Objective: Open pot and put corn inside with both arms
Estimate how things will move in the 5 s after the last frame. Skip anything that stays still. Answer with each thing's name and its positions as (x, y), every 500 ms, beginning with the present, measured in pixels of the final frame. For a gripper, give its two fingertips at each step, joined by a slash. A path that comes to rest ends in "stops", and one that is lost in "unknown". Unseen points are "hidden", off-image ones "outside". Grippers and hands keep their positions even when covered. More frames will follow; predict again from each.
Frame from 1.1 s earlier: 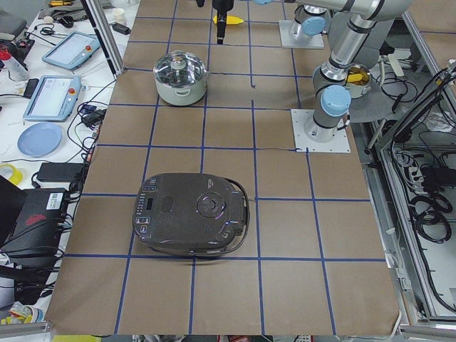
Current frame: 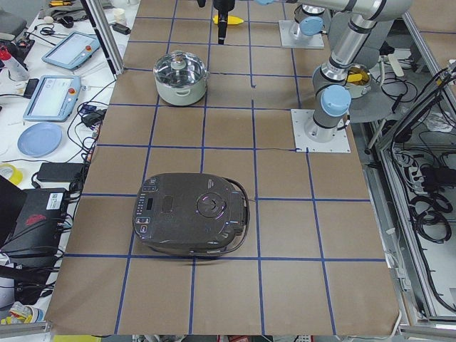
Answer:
glass pot lid: (180, 68) (180, 68) (180, 68) (180, 68) (180, 68) (180, 68) (180, 68) (180, 68) (178, 66) (171, 60) (174, 89)
yellow corn cob: (228, 20) (228, 20) (228, 20) (228, 20) (228, 20) hidden hidden (224, 11) (223, 9) hidden hidden
right gripper: (221, 44)/(221, 39) (222, 44)/(222, 39) (222, 44)/(222, 39) (223, 44)/(223, 39) (224, 44)/(224, 39) (197, 57)/(198, 52) (178, 67)/(179, 61) (177, 69)/(178, 62) (175, 66)/(176, 60) (168, 56)/(169, 52) (171, 86)/(172, 82)
left gripper: outside outside outside (213, 11)/(213, 6) (219, 21)/(219, 16) (220, 21)/(220, 18) (220, 20)/(220, 17) (217, 15)/(217, 11) (209, 11)/(209, 7) (191, 17)/(191, 13) (185, 30)/(185, 25)

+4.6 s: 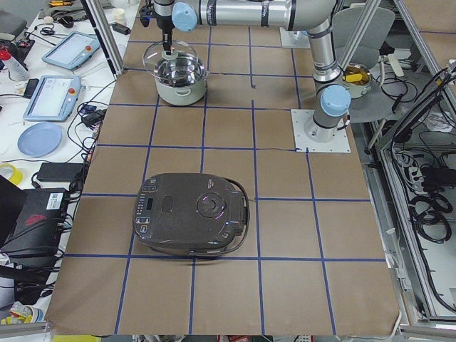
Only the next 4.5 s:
glass pot lid: (170, 59) (175, 94) (180, 129) (185, 149) (188, 149) (192, 148) stops
yellow corn cob: hidden hidden hidden (184, 55) (181, 65) (179, 74) (177, 78) stops
right gripper: (167, 55)/(168, 51) (172, 91)/(173, 87) (176, 127)/(177, 122) (180, 143)/(180, 137) (182, 132)/(183, 125) (184, 121)/(185, 113) (192, 98)/(193, 91) (204, 69)/(204, 62) (213, 50)/(213, 44) (217, 47)/(217, 41)
left gripper: (189, 18)/(189, 14) (184, 32)/(184, 27) (179, 46)/(179, 40) (176, 53)/(176, 47) (177, 52)/(177, 46) (178, 52)/(178, 45) (177, 34)/(177, 28) (177, 17)/(177, 11) outside outside

